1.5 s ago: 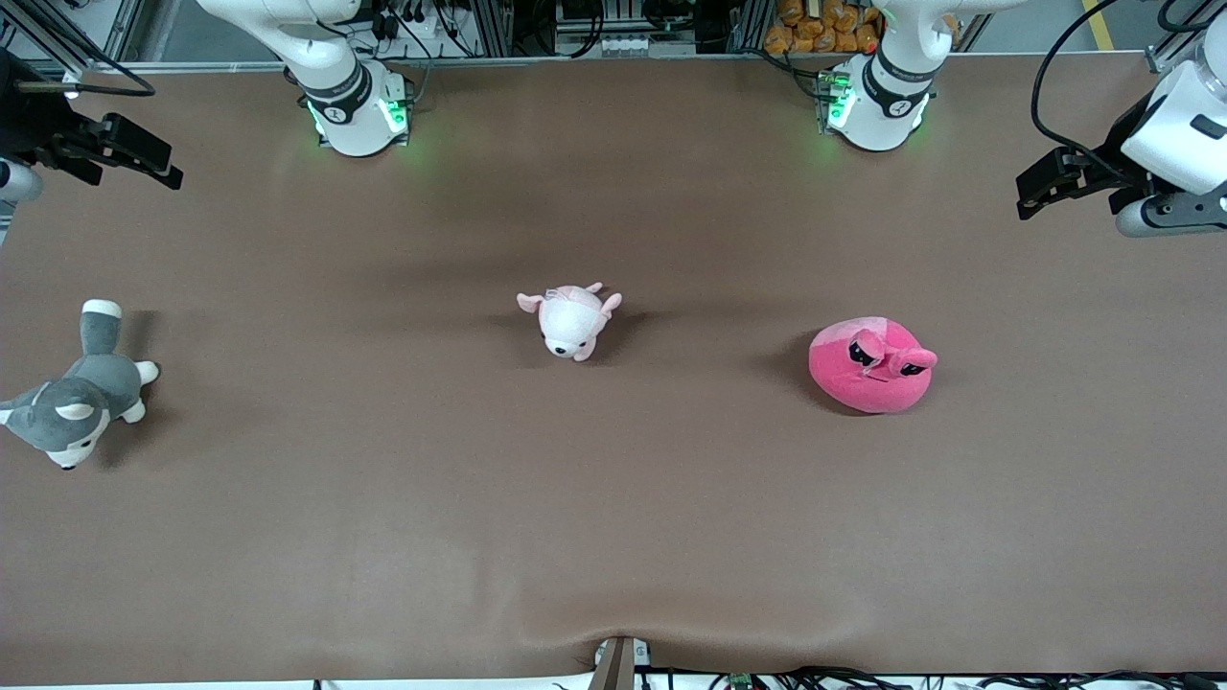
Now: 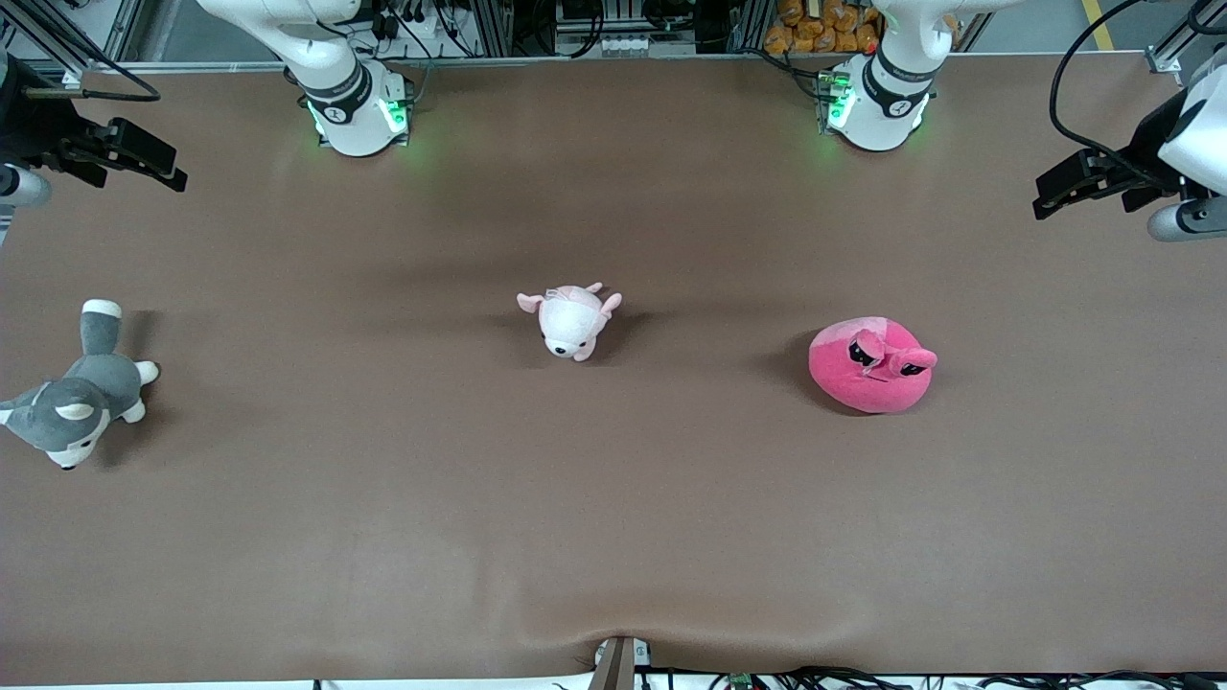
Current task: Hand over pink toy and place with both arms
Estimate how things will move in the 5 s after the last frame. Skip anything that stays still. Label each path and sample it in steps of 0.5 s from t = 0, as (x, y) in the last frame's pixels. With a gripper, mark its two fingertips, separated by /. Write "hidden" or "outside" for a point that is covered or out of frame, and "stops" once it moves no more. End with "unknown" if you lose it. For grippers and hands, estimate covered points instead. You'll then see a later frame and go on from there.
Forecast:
robot's left gripper: (1042, 216)/(1126, 207) (1040, 220)/(1122, 211) (1027, 241)/(1107, 232) (1021, 267)/(1094, 241) (1000, 323)/(1052, 278) (988, 342)/(1030, 290) (962, 372)/(985, 315) (932, 376)/(952, 322) (916, 376)/(936, 322) (905, 382)/(924, 329) (896, 381)/(914, 328)
robot's right gripper: (108, 180)/(181, 184) (109, 182)/(182, 186) (114, 185)/(188, 189) (101, 211)/(177, 211) (107, 217)/(183, 216) (116, 215)/(192, 213) stops

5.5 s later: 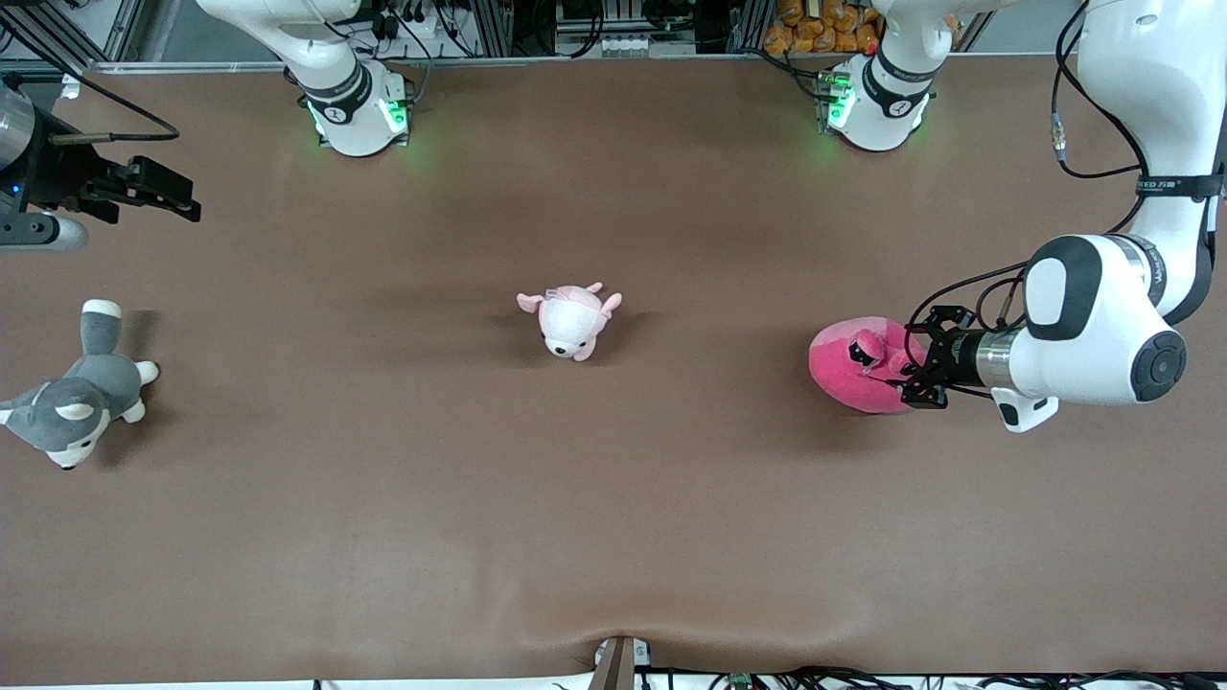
bright pink round plush toy: (872, 364) (872, 364) (872, 364) (883, 377) (881, 362) (803, 335) (694, 311) (601, 294) (550, 285) (538, 277) (535, 273)
robot's left gripper: (893, 380)/(910, 328) (893, 373)/(904, 336) (900, 368)/(906, 346) (905, 362)/(907, 354) (907, 345)/(909, 338) (822, 312)/(823, 304) (695, 284)/(695, 276) (601, 259)/(599, 251) (553, 248)/(551, 240) (536, 239)/(533, 231) (532, 237)/(530, 229)
robot's right gripper: (120, 215)/(195, 213) (120, 217)/(195, 215) (122, 218)/(197, 216) (120, 218)/(195, 216) (121, 218)/(195, 216) (125, 217)/(198, 218) (190, 206)/(248, 221) (293, 209)/(342, 236) (401, 215)/(443, 256) (462, 219)/(499, 267) (488, 229)/(513, 263)

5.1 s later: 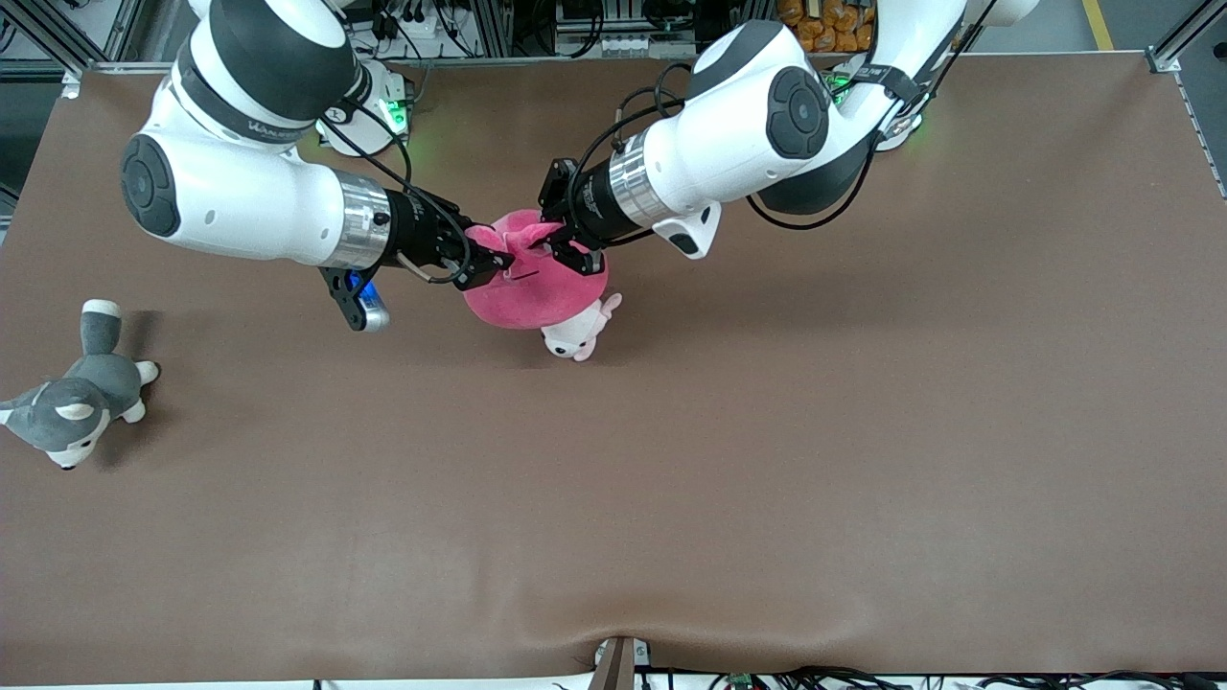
bright pink round plush toy: (535, 272) (525, 286) (415, 291) (304, 296) (270, 306) (298, 325) (314, 351) stops
robot's left gripper: (532, 238)/(530, 229) (542, 253)/(537, 238) (643, 284)/(638, 216) (759, 288)/(794, 230) (842, 314)/(895, 271) (888, 320)/(952, 289) (977, 283)/(1052, 262) (1032, 215)/(1116, 204) (1033, 210)/(1116, 200) (1037, 203)/(1122, 192) (1041, 192)/(1127, 181)
robot's right gripper: (491, 234)/(510, 261) (478, 256)/(483, 264) (369, 259)/(374, 265) (246, 264)/(251, 269) (229, 284)/(234, 289) (255, 308)/(259, 313) (270, 323)/(282, 339) (231, 319)/(273, 341) (199, 292)/(255, 304) (169, 247)/(237, 250) (137, 213)/(215, 207)

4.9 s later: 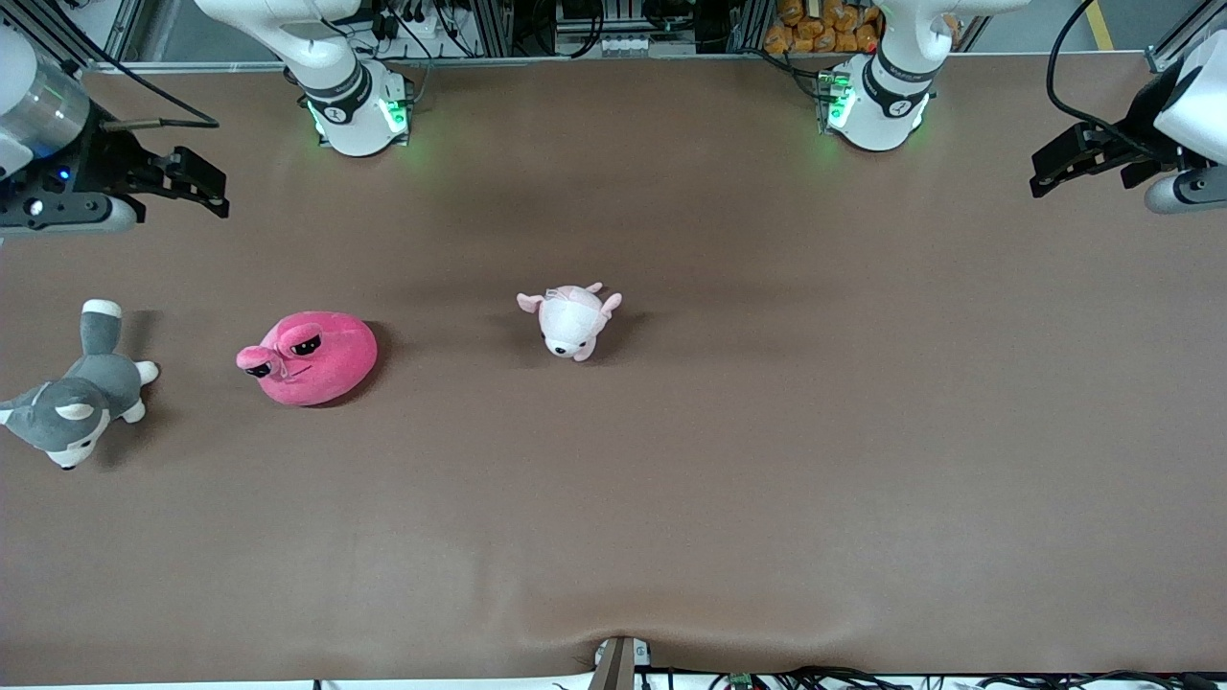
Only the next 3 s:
robot's right gripper: (146, 215)/(223, 211) (120, 200)/(195, 200) (113, 193)/(187, 197) (113, 191)/(187, 196) (108, 193)/(183, 194) stops

